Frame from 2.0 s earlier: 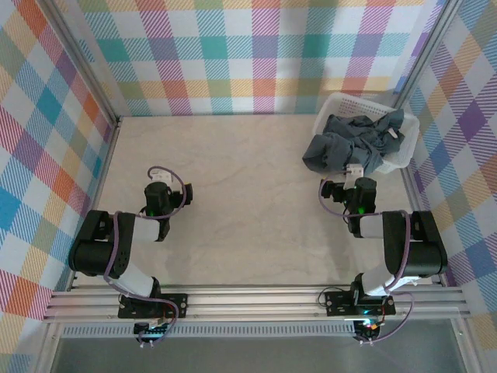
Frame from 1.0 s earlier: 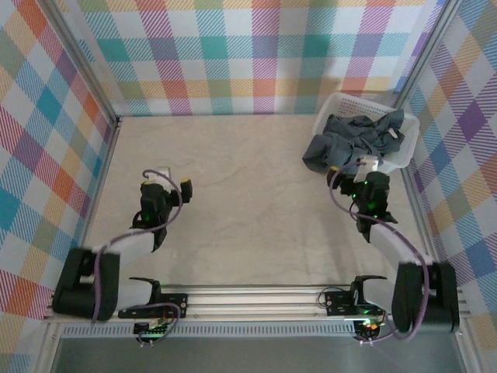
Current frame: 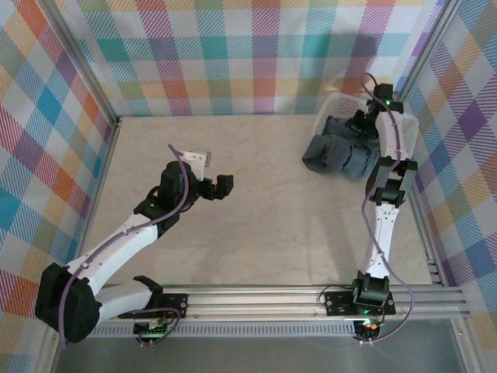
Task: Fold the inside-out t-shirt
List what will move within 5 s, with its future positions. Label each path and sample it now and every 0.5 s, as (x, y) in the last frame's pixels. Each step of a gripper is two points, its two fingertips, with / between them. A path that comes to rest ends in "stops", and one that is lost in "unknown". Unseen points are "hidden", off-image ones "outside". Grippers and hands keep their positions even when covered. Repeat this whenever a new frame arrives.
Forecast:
grey-blue t-shirt: (353, 145) (320, 82) (264, 192) (252, 214) (258, 199) (258, 192) (265, 194) (274, 191) (280, 174) (285, 158) (282, 172)
robot's left gripper: (204, 169)/(230, 176) (187, 146)/(215, 149) (192, 166)/(220, 164) (210, 240)/(231, 241) (237, 204)/(237, 204) (265, 171)/(265, 171) (202, 206)/(216, 198) (210, 231)/(220, 225) (214, 229)/(214, 228) (158, 116)/(158, 116) (81, 114)/(82, 114)
robot's right gripper: (354, 130)/(354, 130) (356, 53)/(357, 53) (297, 170)/(309, 174) (282, 202)/(295, 204) (267, 210)/(282, 202) (249, 198)/(254, 195) (320, 197)/(320, 197) (317, 201)/(317, 201) (319, 201)/(320, 202) (378, 130)/(378, 131) (433, 113)/(433, 114)

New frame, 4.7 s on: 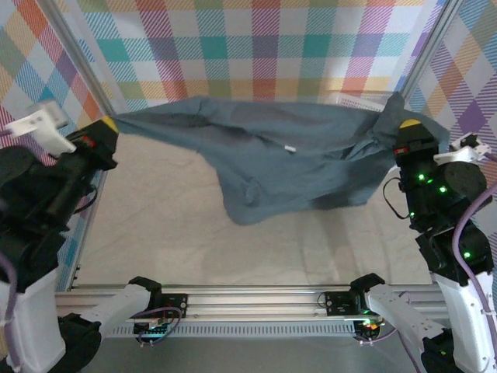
grey-blue t-shirt: (287, 152) (279, 185) (272, 205) (267, 204) (266, 204) (266, 204) (266, 204) (265, 203) (264, 202) (263, 200) (262, 197)
robot's left gripper: (111, 117)/(112, 117) (96, 98)/(96, 98) (151, 119)/(164, 112) (228, 170)/(245, 174) (235, 210)/(254, 224) (232, 207)/(253, 222) (232, 207)/(254, 222) (278, 240)/(295, 261) (290, 240)/(305, 260) (269, 234)/(283, 250) (252, 231)/(252, 232)
robot's right gripper: (407, 121)/(407, 121) (427, 103)/(427, 103) (328, 120)/(340, 132) (323, 197)/(336, 208) (330, 254)/(343, 272) (332, 258)/(345, 278) (337, 262)/(337, 262) (336, 240)/(336, 241) (336, 235)/(336, 235) (338, 234)/(338, 234) (348, 226)/(348, 226)

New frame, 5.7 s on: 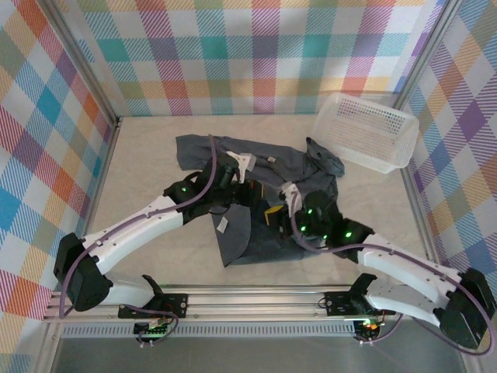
grey-blue t-shirt: (264, 192) (266, 192) (264, 181) (255, 174) (264, 168) (262, 170) (255, 173) (258, 181) (265, 187) (269, 192) (265, 207)
robot's left gripper: (260, 189)/(261, 189) (259, 177)/(260, 177) (274, 156)/(274, 156) (296, 157)/(297, 157) (282, 168)/(283, 168) (291, 178)/(291, 179) (274, 169)/(274, 170) (195, 138)/(196, 137) (188, 181)/(205, 172) (241, 154)/(257, 156) (212, 151)/(213, 151)
robot's right gripper: (266, 213)/(267, 212) (262, 189)/(262, 188) (265, 169)/(265, 169) (247, 166)/(252, 164) (245, 169)/(248, 168) (240, 162)/(256, 160) (248, 189)/(256, 186) (258, 187)/(258, 187) (267, 161)/(267, 161) (256, 167)/(257, 167) (259, 166)/(259, 166)

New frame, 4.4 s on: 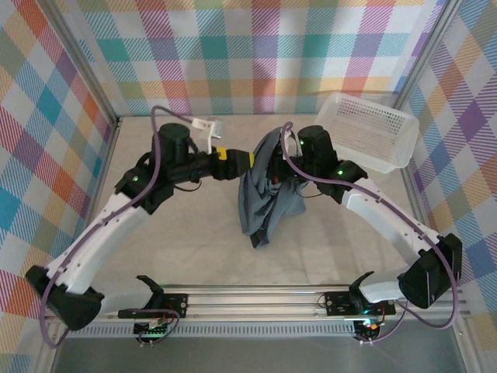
grey-blue t-shirt: (270, 189) (266, 204) (261, 219) (263, 228) (266, 235) (268, 232) (267, 228) stops
robot's left gripper: (234, 153)/(252, 157) (239, 152)/(239, 152) (190, 199)/(203, 190) (223, 197)/(245, 195) (236, 215)/(250, 213) (237, 231)/(237, 230) (230, 203)/(238, 204) (251, 194)/(270, 196) (265, 184)/(265, 184) (252, 161)/(252, 161) (225, 193)/(244, 191)
robot's right gripper: (258, 166)/(258, 166) (256, 168)/(256, 168) (275, 154)/(275, 154) (295, 230)/(295, 230) (288, 203)/(307, 206) (282, 200)/(282, 200) (270, 171)/(271, 171) (264, 174)/(264, 174) (278, 167)/(278, 167) (287, 181)/(291, 182) (261, 200)/(276, 200)

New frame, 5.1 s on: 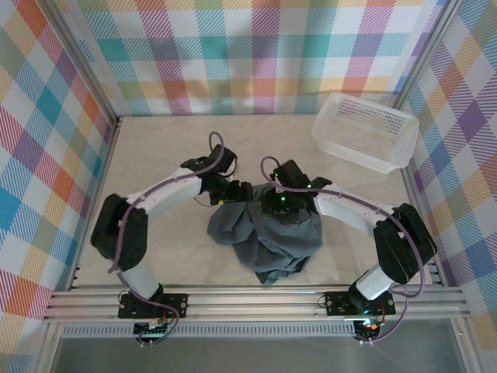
robot's left gripper: (227, 200)/(248, 198) (245, 204)/(246, 203) (253, 188)/(253, 188) (247, 182)/(248, 182) (226, 191)/(237, 188) (243, 186)/(256, 192) (254, 182)/(255, 182) (250, 173)/(252, 173) (256, 187)/(272, 190) (269, 185)/(270, 185) (266, 178)/(266, 177)
robot's right gripper: (263, 207)/(270, 208) (276, 234)/(277, 234) (278, 207)/(291, 206) (268, 208)/(268, 208) (266, 176)/(266, 176) (265, 179)/(265, 179) (278, 173)/(278, 173) (292, 176)/(292, 176) (298, 194)/(308, 198) (285, 198)/(295, 200) (270, 186)/(280, 189)

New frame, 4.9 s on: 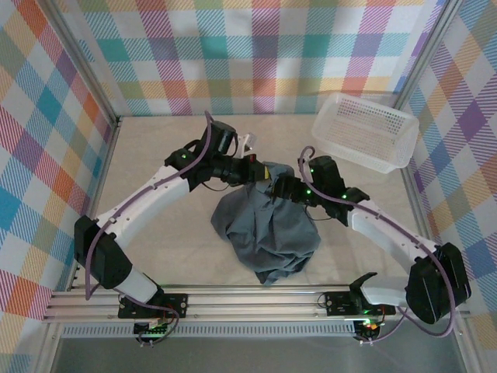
robot's left gripper: (266, 176)/(267, 176) (244, 170)/(245, 169) (230, 171)/(239, 170) (228, 190)/(240, 192) (234, 170)/(235, 170) (242, 173)/(242, 173) (243, 194)/(244, 194) (226, 199)/(226, 199) (226, 193)/(226, 193) (212, 193)/(216, 193) (214, 182)/(229, 200)
robot's right gripper: (275, 187)/(286, 190) (261, 180)/(261, 180) (260, 181)/(260, 181) (259, 183)/(259, 183) (275, 177)/(275, 177) (282, 191)/(286, 191) (254, 190)/(261, 187) (238, 227)/(250, 219) (232, 203)/(233, 202) (246, 199)/(246, 199) (251, 197)/(251, 197)

